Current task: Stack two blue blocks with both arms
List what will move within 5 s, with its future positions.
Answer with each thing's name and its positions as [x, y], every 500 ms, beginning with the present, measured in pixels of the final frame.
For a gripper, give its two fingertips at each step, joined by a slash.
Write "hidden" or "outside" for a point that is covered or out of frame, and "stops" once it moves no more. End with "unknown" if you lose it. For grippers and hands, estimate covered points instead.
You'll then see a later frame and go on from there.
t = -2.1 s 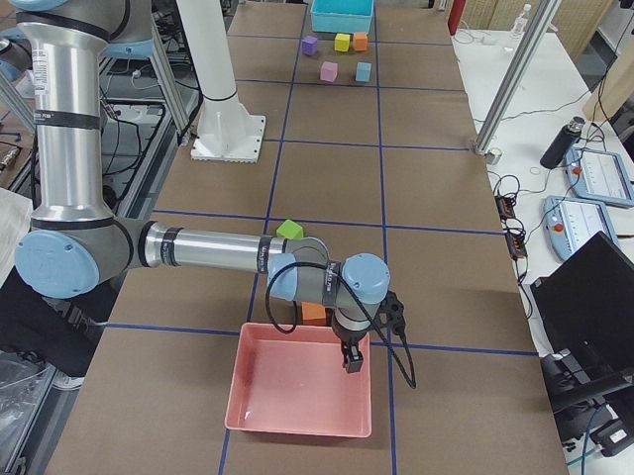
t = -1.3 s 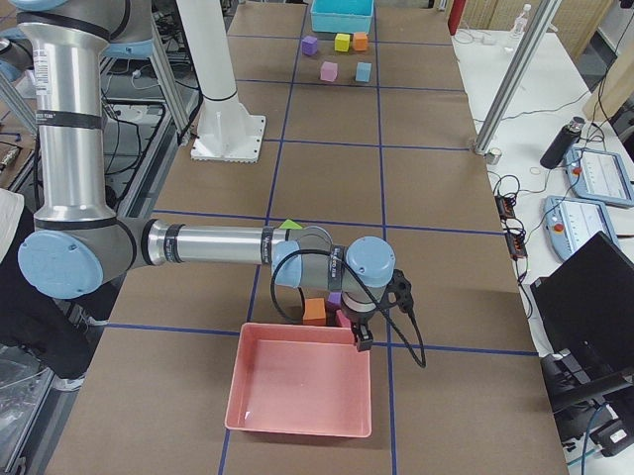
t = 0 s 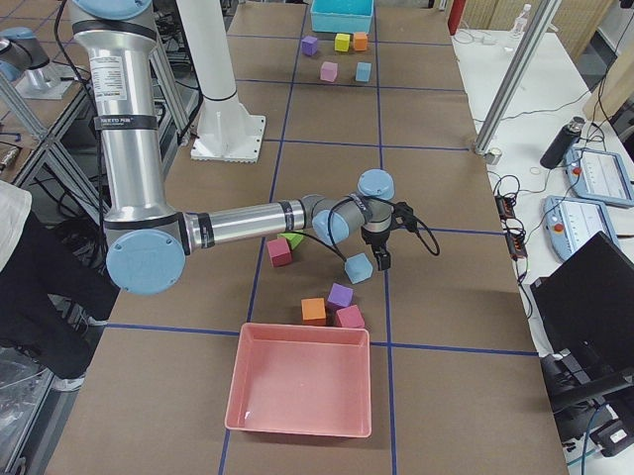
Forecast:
light blue block: [359, 268] [359, 268] [359, 268] [362, 252] [372, 201] [368, 157] [351, 134] [339, 134] stops
robot's right gripper: [370, 245]/[381, 268] [361, 247]/[371, 270] [354, 258]/[364, 280] [353, 261]/[361, 276] [371, 212]/[377, 225] [365, 150]/[366, 161] [346, 131]/[344, 139] [337, 134]/[336, 142] [340, 134]/[339, 144] [353, 119]/[351, 133] [394, 115]/[395, 132]

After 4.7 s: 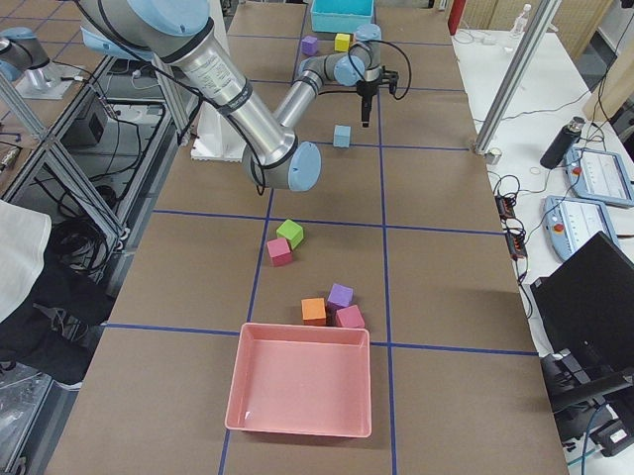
light blue block: hidden hidden hidden [364, 72] [364, 72] [364, 72] [364, 72] [364, 72] [365, 73] [371, 80] [362, 94]
robot's left gripper: outside outside outside [369, 19]/[364, 25] [360, 44]/[359, 53] [362, 59]/[362, 69] [364, 69]/[362, 78] [360, 76]/[358, 84] [362, 77]/[360, 83] [368, 83]/[368, 90] [351, 107]/[351, 115]
robot's right gripper: [367, 112]/[365, 128] [409, 129]/[413, 148] [418, 205]/[430, 230] [373, 288]/[385, 321] [356, 306]/[366, 341] [355, 306]/[365, 341] [355, 307]/[365, 341] [355, 307]/[365, 341] [355, 307]/[365, 341] [351, 311]/[360, 346] [348, 315]/[356, 351]

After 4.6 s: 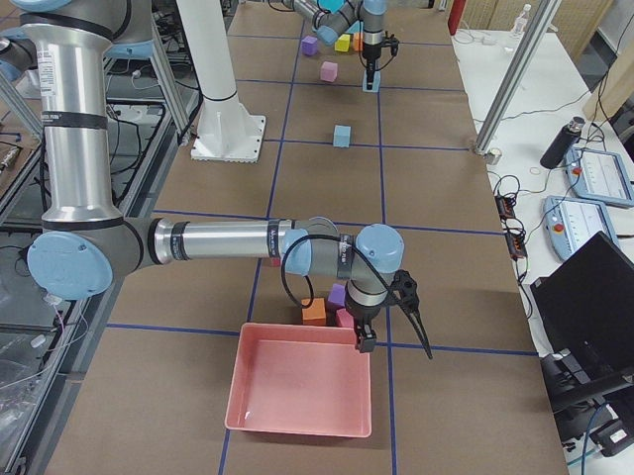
light blue block: [371, 81] [361, 96] [351, 111] [345, 121] stops
robot's left gripper: [367, 85]/[367, 92] [350, 109]/[349, 117] [343, 120]/[341, 128] [343, 122]/[341, 130] [342, 123]/[340, 131] [341, 124]/[339, 135] [346, 108]/[343, 121] [363, 69]/[359, 81] [380, 27]/[373, 38] outside/[359, 1] outside

